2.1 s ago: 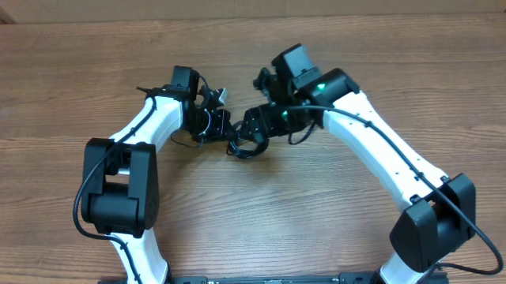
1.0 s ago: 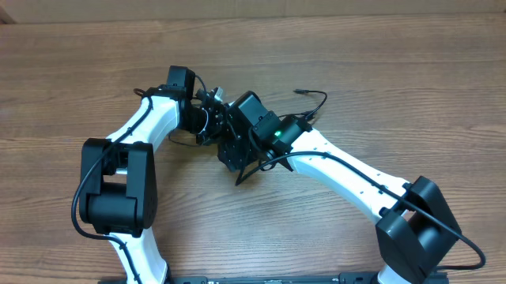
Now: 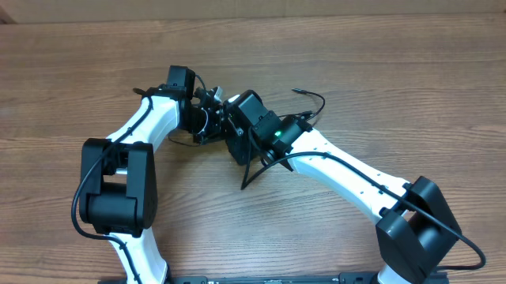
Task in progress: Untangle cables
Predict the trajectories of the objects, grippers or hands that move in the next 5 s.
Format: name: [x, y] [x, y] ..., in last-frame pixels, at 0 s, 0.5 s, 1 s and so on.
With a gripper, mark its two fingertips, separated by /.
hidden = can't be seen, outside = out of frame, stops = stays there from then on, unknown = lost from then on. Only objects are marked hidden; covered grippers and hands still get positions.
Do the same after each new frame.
robot's right gripper: [233, 145]/[243, 140] [228, 147]/[240, 134] [228, 148]/[241, 131] [230, 159]/[240, 143] [234, 154]/[237, 149] [231, 147]/[231, 147] [224, 150]/[224, 150] [223, 168]/[237, 149] [225, 161]/[232, 152] [224, 158]/[224, 158] [215, 157]/[215, 157]

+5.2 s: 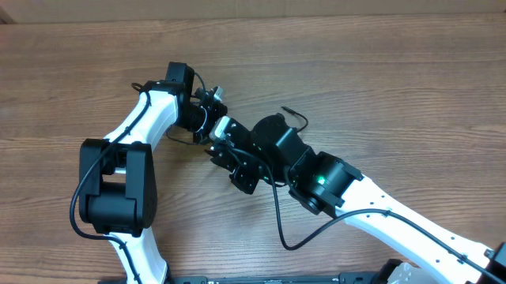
black cable bundle: [245, 140] [242, 143] [242, 145] [242, 145] [242, 146] [242, 148] [241, 151] [240, 155] stops
robot's left gripper: [239, 134]/[239, 134] [230, 134]/[230, 134] [236, 134]/[236, 134] [235, 134]/[235, 134] [238, 134]/[239, 134] [243, 134]/[243, 134] [247, 135]/[247, 135] [254, 138]/[254, 138] stops
robot's right gripper: [215, 158]/[215, 158] [232, 168]/[232, 168] [226, 188]/[243, 167] [207, 177]/[228, 149] [198, 187]/[212, 163] [193, 188]/[193, 188] [204, 202]/[204, 202] [275, 148]/[275, 148] [270, 144]/[270, 144] [263, 151]/[263, 151] [264, 148]/[264, 148]

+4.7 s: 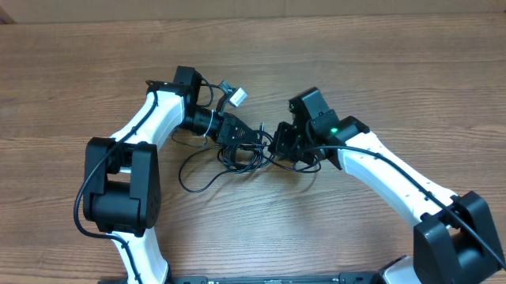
robot's left gripper: [257, 137]/[257, 137] [257, 137]/[257, 137] [257, 137]/[257, 137] [257, 137]/[257, 137] [257, 137]/[257, 137] [257, 137]/[257, 137] [257, 137]/[257, 137] [256, 134]/[256, 134] [239, 136]/[239, 136] [237, 137]/[238, 137] [231, 140]/[231, 139]
robot's right gripper: [272, 149]/[272, 149] [258, 153]/[258, 153] [263, 154]/[263, 154] [264, 150]/[264, 150] [252, 153]/[252, 153] [259, 149]/[259, 149] [252, 149]/[252, 149] [251, 152]/[254, 152] [223, 171]/[242, 155] [202, 184]/[222, 160] [206, 150]/[242, 133]

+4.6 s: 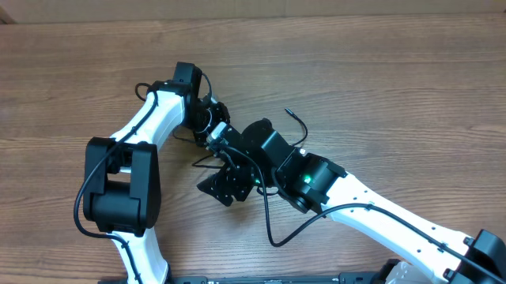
robot's left gripper: [237, 137]/[237, 137] [231, 140]/[231, 139] [230, 140]/[230, 140] [230, 140]/[230, 140] [230, 140]/[230, 140] [231, 143]/[231, 143] [231, 143]/[231, 142] [228, 143]/[229, 142] [229, 133]/[229, 133] [256, 138]/[256, 138] [256, 132]/[256, 132]
robot's right gripper: [201, 184]/[222, 159] [219, 149]/[258, 141] [223, 166]/[260, 170] [207, 171]/[243, 165] [186, 189]/[221, 182] [180, 169]/[213, 163] [170, 159]/[206, 146] [197, 168]/[233, 149] [250, 156]/[280, 155] [267, 156]/[285, 159] [288, 149]/[293, 151]

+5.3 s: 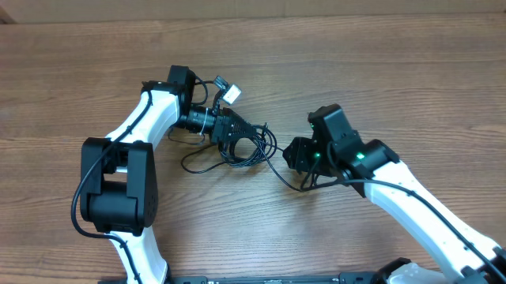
robot's right gripper: [287, 154]/[303, 158] [277, 152]/[299, 153] [284, 162]/[306, 162] [286, 157]/[307, 155] [287, 158]/[305, 155] [299, 158]/[299, 158] [289, 152]/[303, 146] [281, 155]/[289, 149] [287, 158]/[287, 158] [270, 167]/[270, 167] [283, 161]/[283, 161]

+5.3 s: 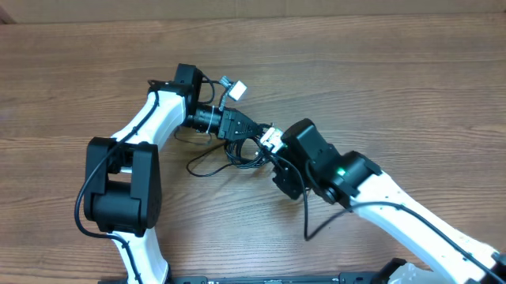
robot's left gripper: [262, 130]/[262, 130] [263, 131]/[263, 131] [254, 131]/[254, 131] [243, 133]/[243, 133] [255, 137]/[256, 137] [254, 143]/[254, 143] [259, 145]/[259, 145] [260, 145]/[260, 145] [254, 142]/[255, 142] [252, 134]/[252, 134] [250, 129]/[250, 129]
robot's right gripper: [278, 169]/[278, 169] [265, 162]/[266, 162] [253, 151]/[269, 142] [238, 141]/[252, 133] [233, 151]/[240, 146] [230, 173]/[236, 164] [231, 167]/[237, 157] [235, 173]/[239, 163] [245, 174]/[245, 174] [258, 168]/[258, 168] [280, 148]/[280, 148]

